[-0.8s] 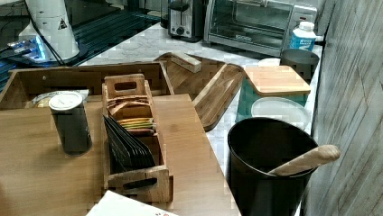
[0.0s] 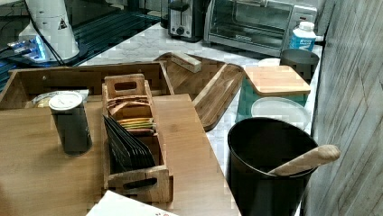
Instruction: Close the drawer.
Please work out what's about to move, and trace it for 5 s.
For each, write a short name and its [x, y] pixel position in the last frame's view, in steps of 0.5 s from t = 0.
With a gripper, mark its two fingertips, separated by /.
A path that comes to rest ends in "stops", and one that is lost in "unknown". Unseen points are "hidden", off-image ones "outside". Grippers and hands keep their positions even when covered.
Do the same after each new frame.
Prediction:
wooden drawer: [89, 93] [89, 93] [89, 93] [89, 93] [89, 93] [89, 93] [89, 93] [89, 93] [88, 93] [88, 95] [86, 104]
robot gripper: outside outside outside [191, 43]/[192, 40] [181, 46]/[183, 43] [171, 49]/[173, 46] [151, 55]/[153, 53] [129, 62]/[131, 60] [112, 68]/[114, 66] [105, 73]/[106, 71] [105, 81]/[106, 79]

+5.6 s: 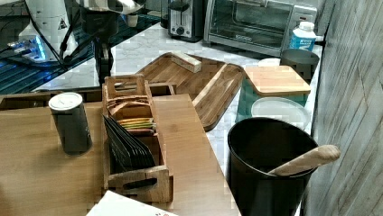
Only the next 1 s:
robot gripper: [104, 91]/[106, 89] [102, 98]/[104, 95] [101, 105]/[102, 102]

